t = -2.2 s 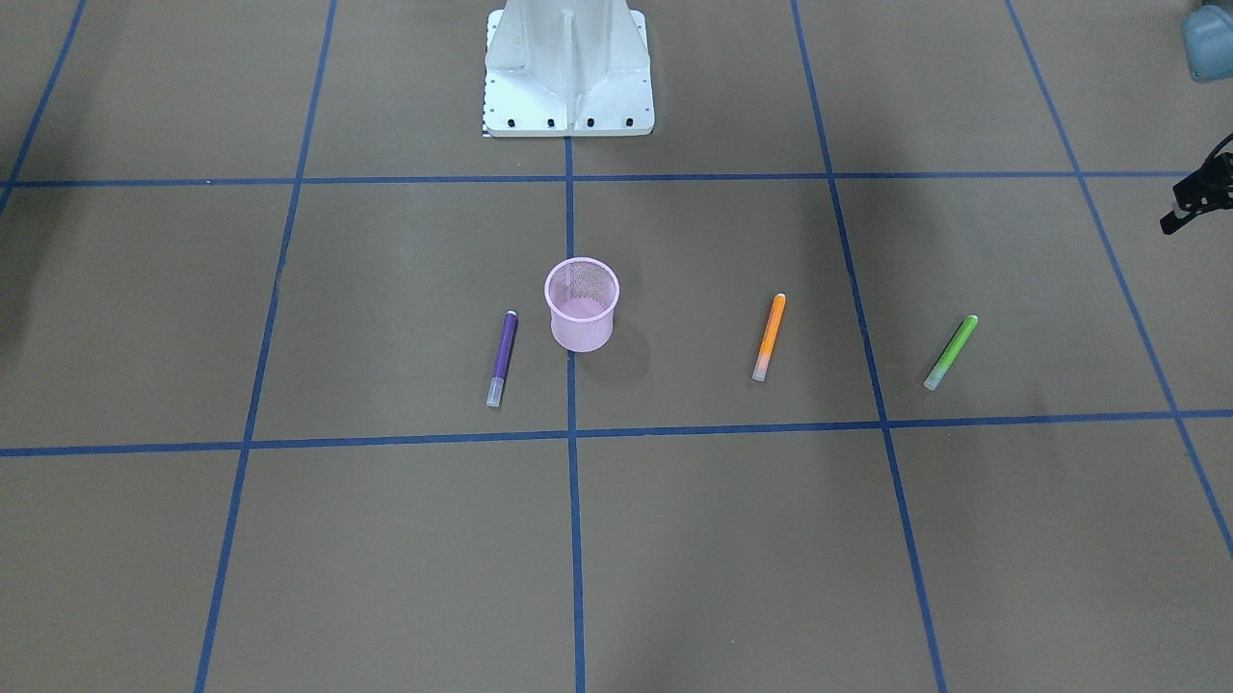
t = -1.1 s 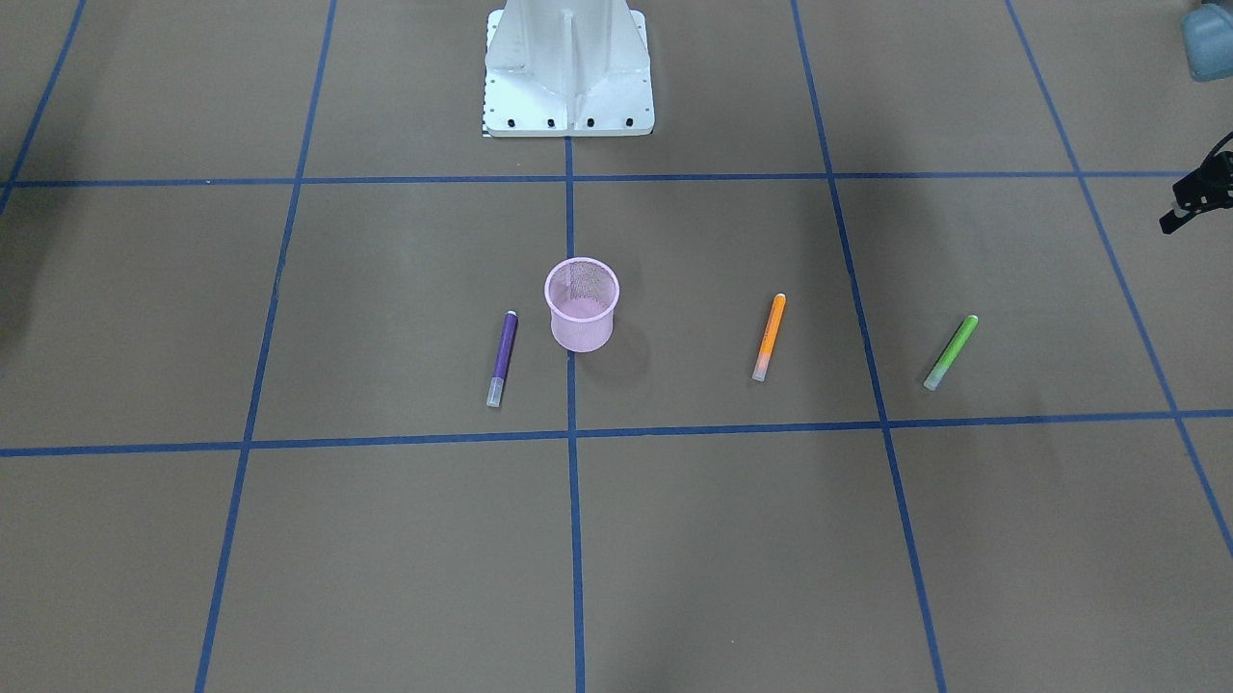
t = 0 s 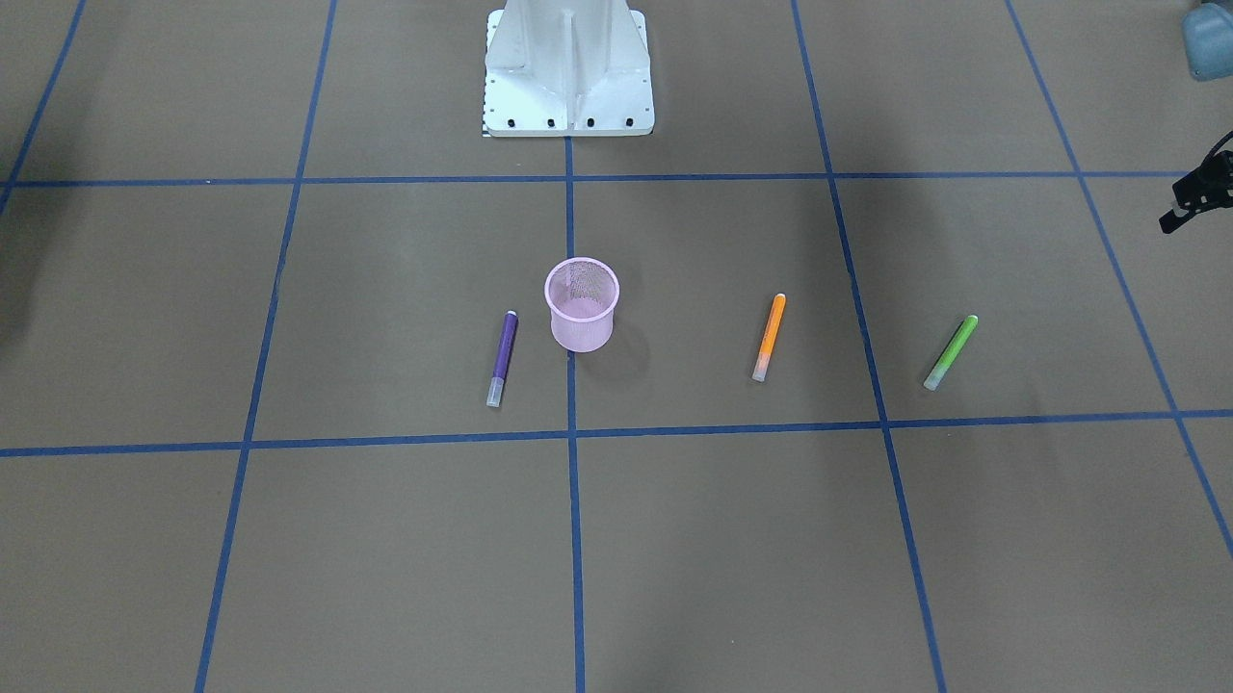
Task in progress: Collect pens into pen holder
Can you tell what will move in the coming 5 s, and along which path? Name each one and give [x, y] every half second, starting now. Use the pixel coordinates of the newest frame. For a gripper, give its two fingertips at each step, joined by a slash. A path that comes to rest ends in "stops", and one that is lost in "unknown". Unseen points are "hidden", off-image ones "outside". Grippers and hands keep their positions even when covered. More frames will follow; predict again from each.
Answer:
yellow pen: hidden hidden hidden hidden hidden [257, 330] [365, 318] [472, 306] [565, 298] [574, 304] [574, 304]
robot's left gripper: outside/[1165, 230] outside/[1165, 230] outside/[1165, 229] outside/[1163, 224] outside/[1161, 224] [1231, 255]/[1156, 231] [1223, 268]/[1146, 242] [1210, 270]/[1135, 243] [1180, 305]/[1105, 276] [1101, 359]/[1027, 330] [1000, 378]/[941, 345]
robot's right gripper: outside outside outside outside [40, 364]/[24, 366] [308, 327]/[294, 330] [507, 278]/[493, 281] [560, 275]/[547, 277] [575, 268]/[540, 275] [581, 250]/[506, 268] [489, 265]/[416, 280]

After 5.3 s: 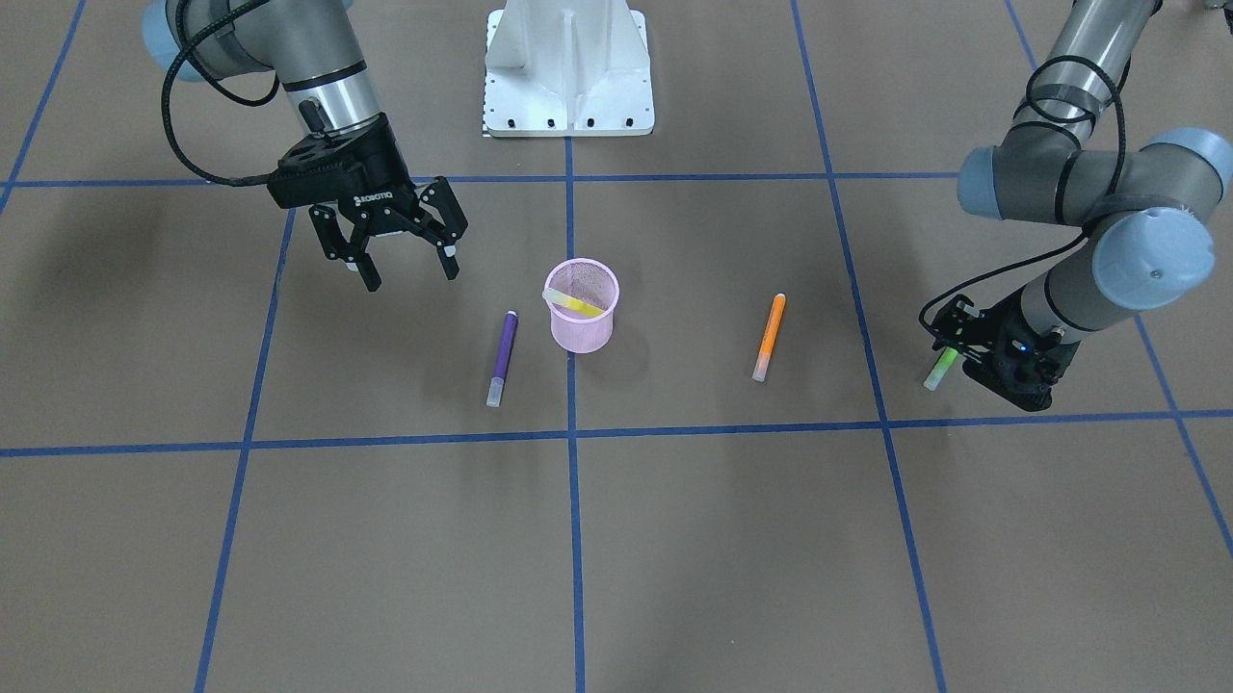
green pen: [952, 352] [952, 352] [952, 352] [936, 349] [856, 331] [776, 313] [700, 297] [631, 285] [561, 273] [568, 284] [586, 299]
robot's left gripper: [987, 376]/[936, 344] [969, 371]/[928, 345] [963, 371]/[923, 345] [954, 366]/[932, 352] [939, 359]/[929, 353] [854, 341]/[843, 333] [675, 302]/[664, 293] [605, 282]/[592, 277] [558, 282]/[545, 279] [576, 300]/[562, 296] [592, 308]/[578, 305]
robot's right gripper: [452, 278]/[380, 289] [428, 287]/[356, 297] [427, 290]/[355, 299] [428, 289]/[356, 299] [427, 288]/[355, 298] [416, 291]/[344, 300] [404, 300]/[331, 307] [400, 304]/[327, 311] stops

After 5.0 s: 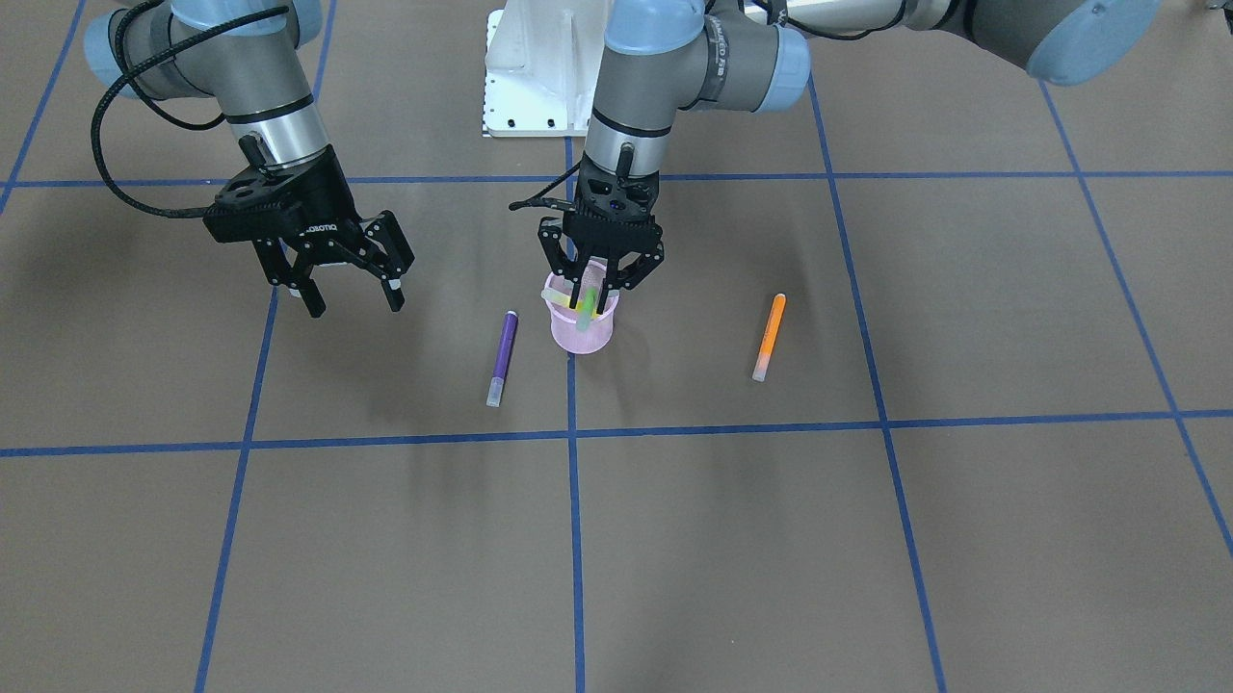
robot's left gripper: [595, 308]/[578, 305] [636, 322]/[580, 312] [718, 335]/[660, 327] [742, 334]/[685, 328] stops
robot's right gripper: [396, 309]/[324, 315] [407, 319]/[335, 324] [462, 365]/[394, 362] [498, 374]/[430, 372] [507, 374]/[445, 374] [517, 380]/[459, 377] [512, 377]/[462, 374] [514, 375]/[467, 372] [514, 373]/[477, 370] [506, 372]/[494, 371] [506, 375]/[493, 375]

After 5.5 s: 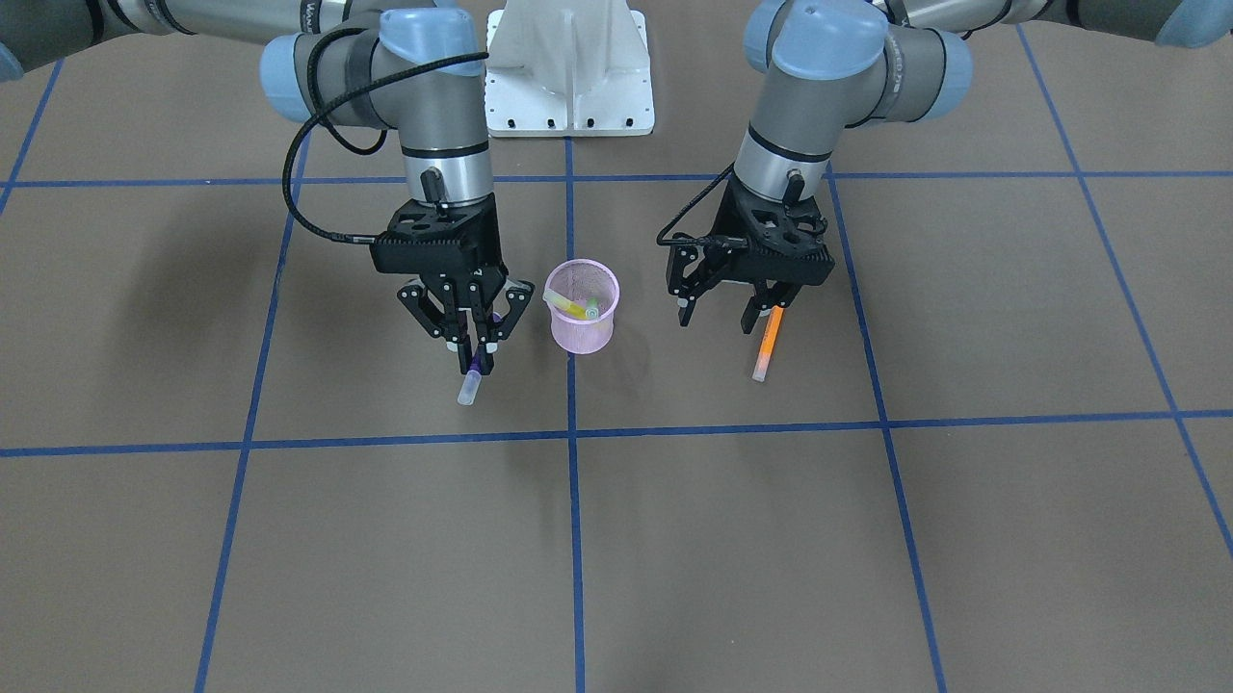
purple pen: [476, 362] [509, 331] [543, 299] [568, 285] [584, 289] [595, 293] stops
robot's left gripper: [742, 329]/[685, 321] [747, 331]/[689, 324] [791, 340]/[733, 332] [814, 338]/[756, 329] [819, 338]/[761, 329] [849, 345]/[793, 331] [826, 355]/[777, 337] [801, 349]/[758, 331] [785, 352]/[743, 334] stops
robot's right gripper: [486, 372]/[471, 371] [546, 323]/[532, 326] [570, 292]/[556, 295] [571, 300]/[557, 303] [589, 287]/[544, 295] [549, 276]/[472, 296] [412, 327]/[334, 340] [339, 339]/[261, 349] stops

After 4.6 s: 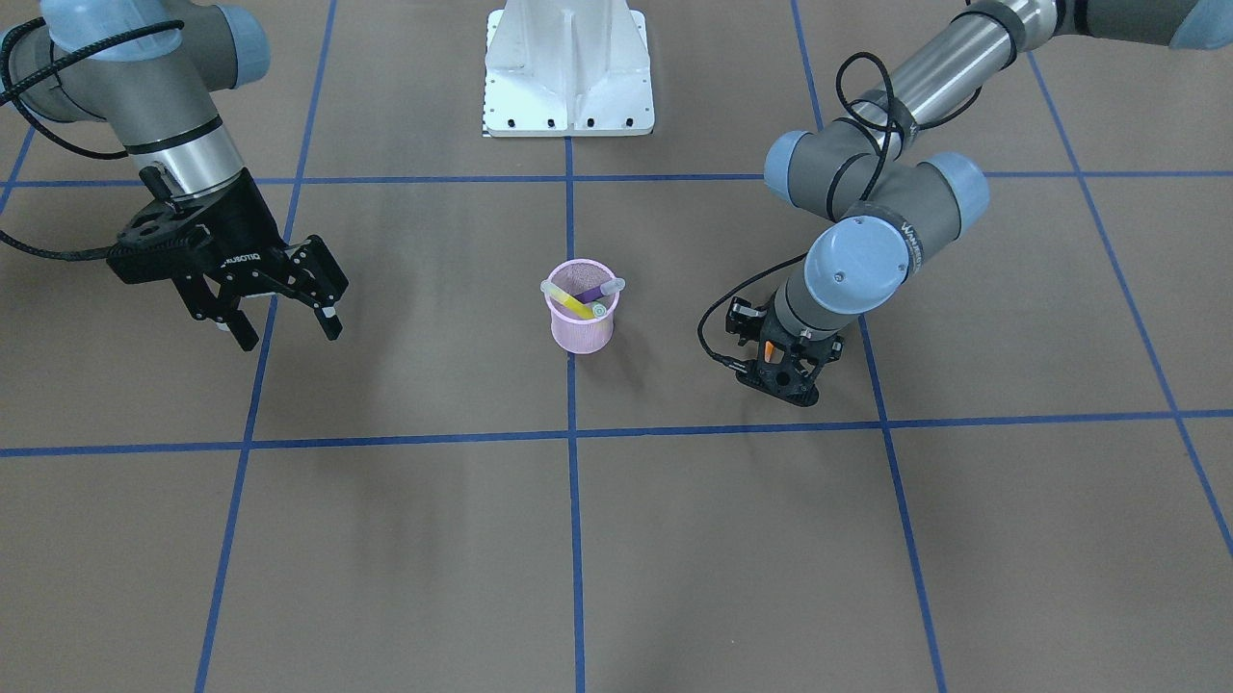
orange pen: [769, 337] [769, 337] [765, 335] [753, 331] [742, 326] [696, 309] [619, 280] [561, 287] [567, 296] [573, 305] [576, 310]
robot's left gripper: [782, 354]/[745, 339] [781, 353]/[747, 339] [779, 353]/[751, 341] [770, 349]/[760, 345] [763, 346]/[752, 341] [695, 309]/[682, 305] [612, 275]/[598, 270] [563, 295]/[550, 289] [563, 292]/[551, 287] [575, 293]/[560, 286] [602, 291]/[542, 264]

